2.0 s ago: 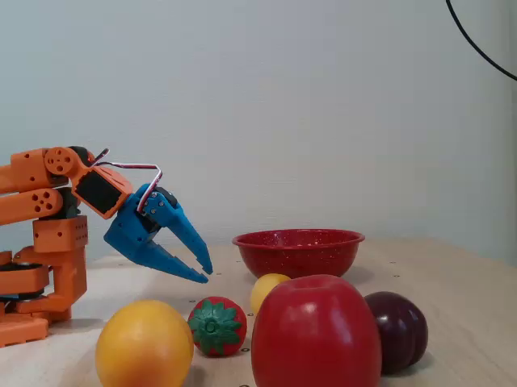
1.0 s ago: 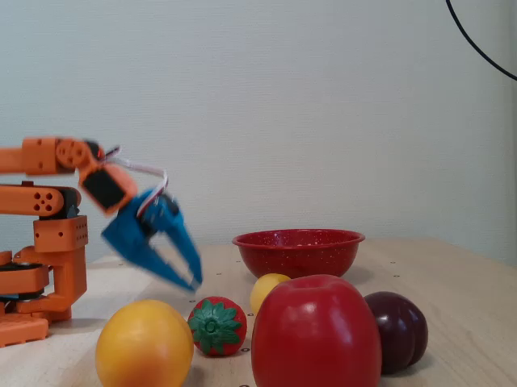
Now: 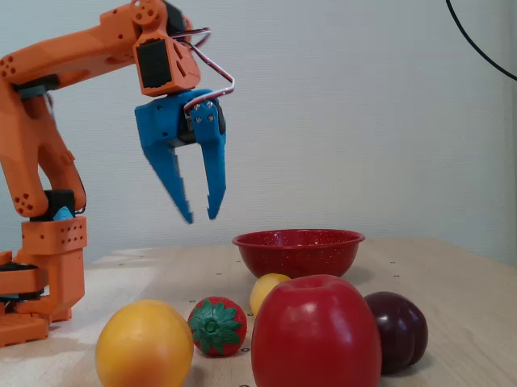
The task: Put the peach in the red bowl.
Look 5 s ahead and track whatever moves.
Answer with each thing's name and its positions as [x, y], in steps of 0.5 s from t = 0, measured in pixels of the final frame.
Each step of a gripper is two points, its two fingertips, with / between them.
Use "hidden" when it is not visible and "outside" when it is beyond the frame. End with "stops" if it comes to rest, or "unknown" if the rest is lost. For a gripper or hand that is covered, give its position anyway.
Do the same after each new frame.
blue robot gripper: [191, 222]/[212, 218] [108, 253]/[225, 210] [60, 298]/[226, 224] [53, 348]/[226, 264] [73, 371]/[243, 289] [89, 380]/[257, 300] [90, 385]/[258, 312] [87, 385]/[256, 316] [88, 385]/[257, 320] [89, 385]/[255, 322] [89, 385]/[253, 326]

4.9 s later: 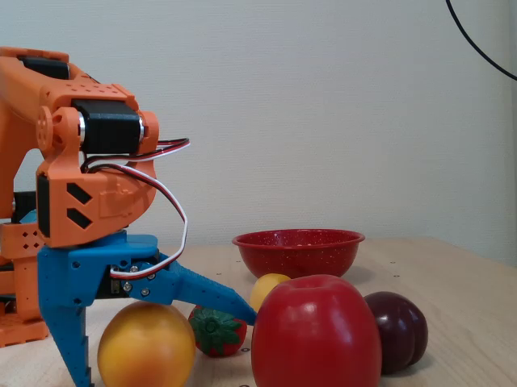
yellow-orange peach: [146, 350] [146, 350] [145, 350] [142, 336] [139, 319] [168, 228] [242, 150] [280, 122] [281, 181] [288, 247] [316, 251]
blue robot gripper: [89, 385]/[254, 323] [89, 385]/[248, 335] [89, 385]/[242, 347] [89, 369]/[227, 342] [88, 346]/[210, 332] [124, 261]/[231, 241] [219, 186]/[289, 142] [271, 155]/[313, 105] [265, 199]/[310, 160] [262, 246]/[317, 214] [289, 183]/[307, 170]

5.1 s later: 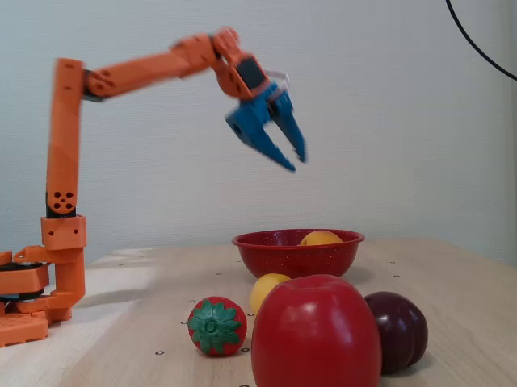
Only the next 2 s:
blue robot gripper: [294, 170]/[305, 161] [268, 183]/[274, 174] [229, 239]/[233, 231] [226, 253]/[229, 244] [205, 281]/[210, 273]

